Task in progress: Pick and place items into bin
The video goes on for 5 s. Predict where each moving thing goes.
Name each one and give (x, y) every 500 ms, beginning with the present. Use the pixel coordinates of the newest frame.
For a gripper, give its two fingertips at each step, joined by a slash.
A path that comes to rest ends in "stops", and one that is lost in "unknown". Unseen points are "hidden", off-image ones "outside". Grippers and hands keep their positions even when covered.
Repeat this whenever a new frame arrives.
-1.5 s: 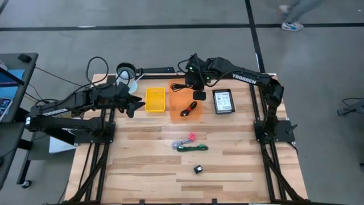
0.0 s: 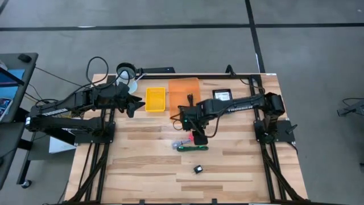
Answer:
green coiled cable: (192, 148) (192, 148) (192, 148) (193, 149) (196, 152) (195, 147) (183, 106) (178, 93) (178, 100) (180, 105) hidden
robot's right gripper: (194, 135)/(194, 130) (194, 144)/(193, 140) (194, 149)/(194, 145) (194, 151)/(193, 147) (195, 151)/(195, 150) (197, 153)/(197, 153) (180, 106)/(180, 105) (178, 94)/(179, 94) (177, 96)/(179, 95) (178, 109)/(180, 106) (183, 133)/(183, 129)

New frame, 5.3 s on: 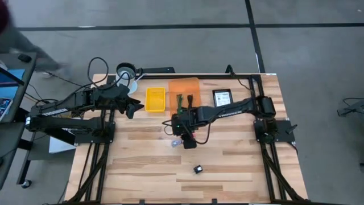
robot's right gripper: (181, 137)/(180, 133) (180, 137)/(179, 133) (179, 137)/(178, 133) (182, 139)/(182, 135) (182, 141)/(182, 138) (183, 143)/(182, 139) (183, 144)/(181, 140) (182, 145)/(180, 139) (181, 146)/(180, 142) (180, 143)/(180, 143) (181, 125)/(181, 124)

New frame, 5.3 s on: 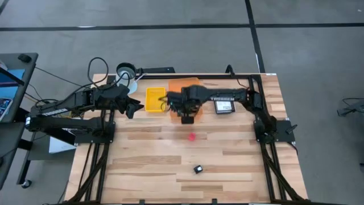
robot's left gripper: (140, 102)/(143, 105) (140, 102)/(143, 106) (140, 102)/(143, 106) (140, 102)/(143, 106) (141, 101)/(145, 105) (144, 105)/(148, 109) (156, 110)/(157, 116) (154, 124)/(151, 132) (154, 123)/(151, 131) (154, 123)/(152, 130) (159, 124)/(157, 132)
robot's right gripper: (185, 108)/(185, 108) (187, 103)/(188, 97) (194, 124)/(195, 117) (196, 143)/(198, 137) (202, 147)/(205, 143) (213, 150)/(215, 146) (220, 143)/(220, 141) (221, 146)/(221, 145) (221, 153)/(221, 151) (221, 153)/(220, 147) (225, 150)/(224, 143)

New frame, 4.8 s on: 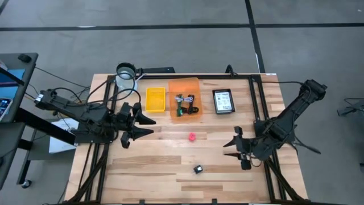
robot's right gripper: (224, 154)/(223, 147) (226, 145)/(225, 139) (223, 143)/(222, 138) (218, 152)/(217, 147) (214, 160)/(212, 154) (213, 166)/(209, 158) (213, 171)/(209, 163) (210, 170)/(206, 162) (208, 164)/(204, 156) (209, 166)/(205, 158) (206, 166)/(201, 158)

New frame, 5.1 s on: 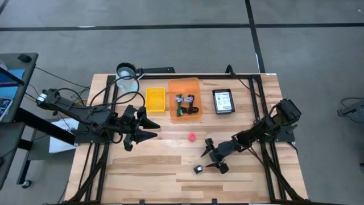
robot's right gripper: (206, 166)/(201, 158) (208, 168)/(203, 160) (204, 173)/(199, 165) (203, 173)/(197, 165) (202, 173)/(197, 165) (202, 174)/(196, 165) (201, 173)/(196, 165) (201, 172)/(196, 164) (200, 172)/(195, 165) (199, 171)/(197, 166) (197, 167)/(195, 162)

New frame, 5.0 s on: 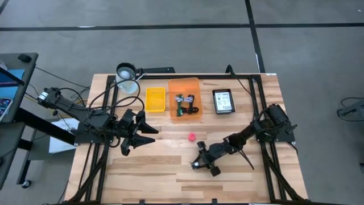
small black charger plug: (195, 165) (183, 163) (176, 161) (169, 154) (160, 141) (155, 132) stops
robot's left gripper: (158, 132)/(155, 140) (158, 133)/(155, 140) (159, 134)/(156, 141) (158, 135)/(156, 142) (149, 125)/(148, 133) (150, 127)/(149, 134) (149, 125)/(149, 133) (151, 129)/(151, 137) stops
robot's right gripper: (197, 167)/(195, 162) (184, 166)/(183, 161) (178, 164)/(176, 159) (172, 158)/(171, 152) (163, 147)/(162, 142) (157, 136)/(156, 130) (158, 137)/(157, 131) (157, 134)/(156, 128) stops

